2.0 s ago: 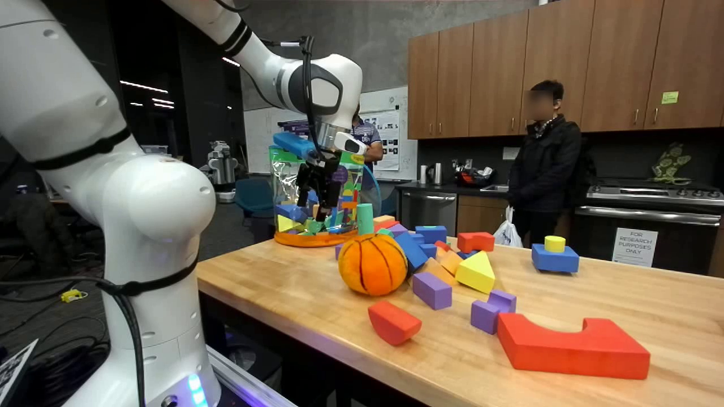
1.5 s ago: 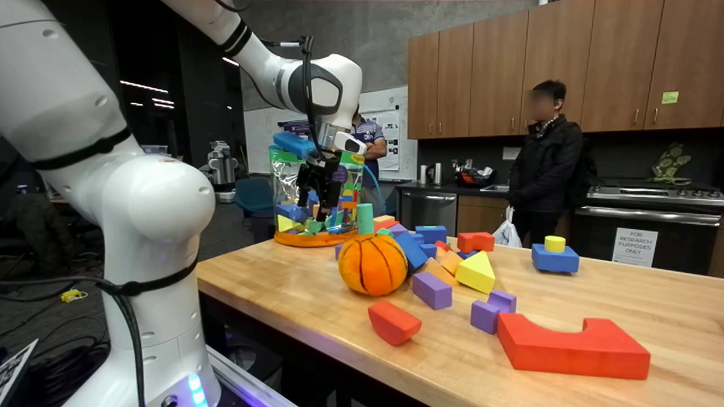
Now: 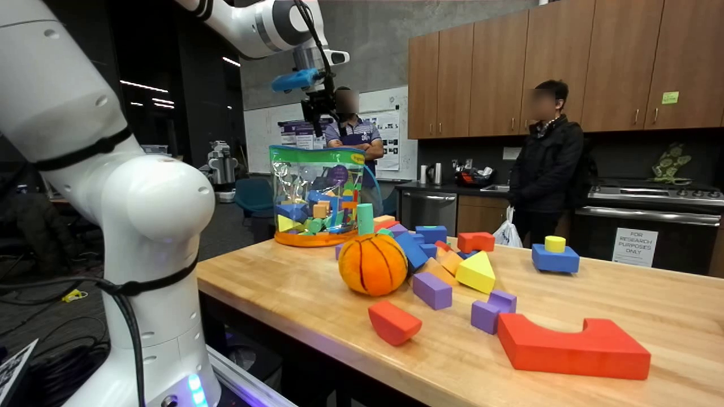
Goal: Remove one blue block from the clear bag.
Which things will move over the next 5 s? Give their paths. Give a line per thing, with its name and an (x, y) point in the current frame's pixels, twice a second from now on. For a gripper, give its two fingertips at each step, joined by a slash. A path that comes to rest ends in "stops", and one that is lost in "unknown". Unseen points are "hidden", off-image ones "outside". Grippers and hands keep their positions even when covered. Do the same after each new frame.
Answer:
gripper: (344, 138)/(321, 138) (335, 123)/(313, 126) (332, 128)/(310, 132) (333, 132)/(311, 135) (329, 131)/(306, 136) (321, 140)/(299, 145) (334, 142)/(314, 147) (326, 166)/(306, 167) (325, 174)/(305, 174) (327, 170)/(307, 172) (314, 186)/(293, 187)

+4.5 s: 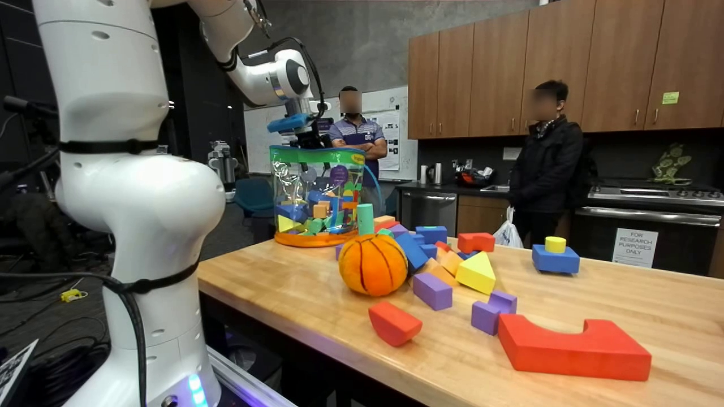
gripper: (328, 169)/(307, 172) (315, 185)/(293, 186) (310, 203)/(288, 201) (308, 209)/(286, 206) (311, 203)/(290, 201) (322, 170)/(300, 173) (327, 165)/(305, 169) (328, 180)/(307, 184) (324, 195)/(303, 197) (319, 205)/(298, 205) (332, 204)/(313, 204)

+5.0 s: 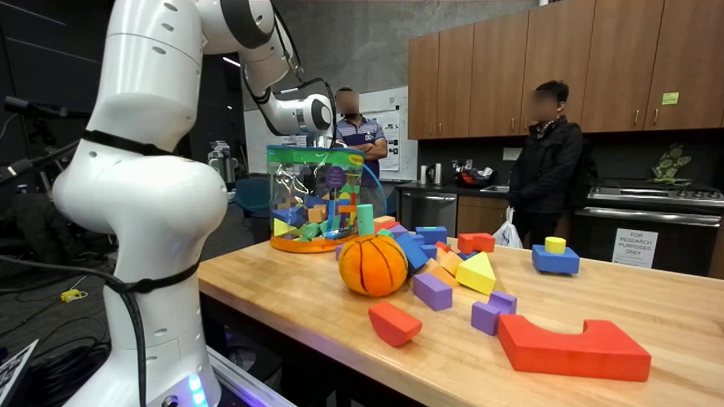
blue foam block: (325, 206) (325, 206) (327, 205) (328, 201) (330, 188) (334, 161) (340, 146) (345, 138) (350, 150) (339, 203) (339, 203)
gripper: (332, 204)/(313, 204) (333, 205)/(317, 205) (331, 205)/(318, 206) (333, 202)/(321, 202) (335, 183)/(326, 183) (339, 162)/(331, 163) (343, 142)/(336, 144) (347, 126)/(341, 127) (351, 117)/(344, 118) stops

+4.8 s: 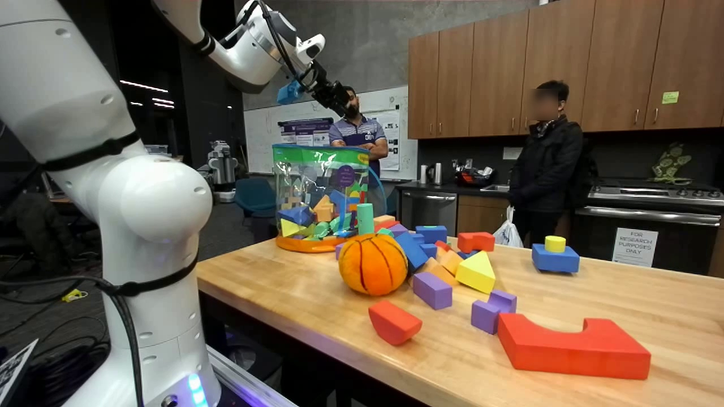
gripper: (354, 114)/(344, 116) (355, 113)/(343, 115) (352, 106)/(334, 114) (344, 111)/(324, 121) (331, 130)/(310, 137) (330, 148)/(309, 155) (334, 158)/(313, 164) (334, 159)/(314, 165) (336, 173)/(316, 179) (345, 170)/(326, 177) (348, 154)/(330, 163)

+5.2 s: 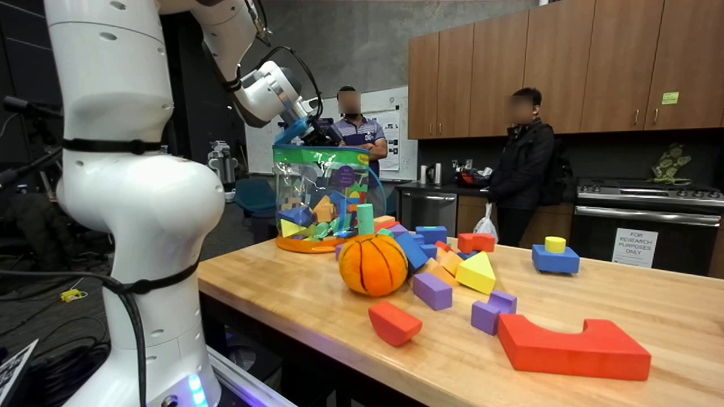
gripper: (342, 158)/(324, 167) (332, 165)/(315, 174) (336, 165)/(318, 174) (346, 169)/(328, 178) (347, 180)/(328, 188) (344, 184)/(323, 192) (343, 188)/(321, 194) (344, 195)/(322, 202) (353, 192)/(332, 200) (351, 194)/(335, 200) (348, 196)/(338, 200)

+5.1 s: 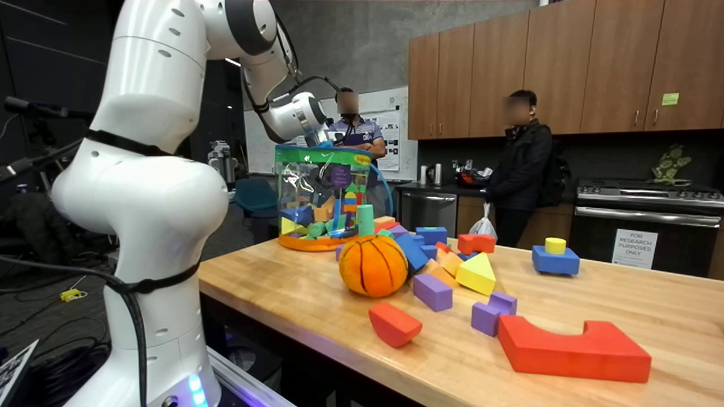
gripper: (346, 195)/(340, 198) (345, 172)/(344, 172) (347, 159)/(341, 161) (347, 160)/(340, 163) (351, 169)/(334, 177) (353, 176)/(333, 185) (351, 181)/(331, 189) (351, 184)/(331, 192) (353, 191)/(333, 199) stops

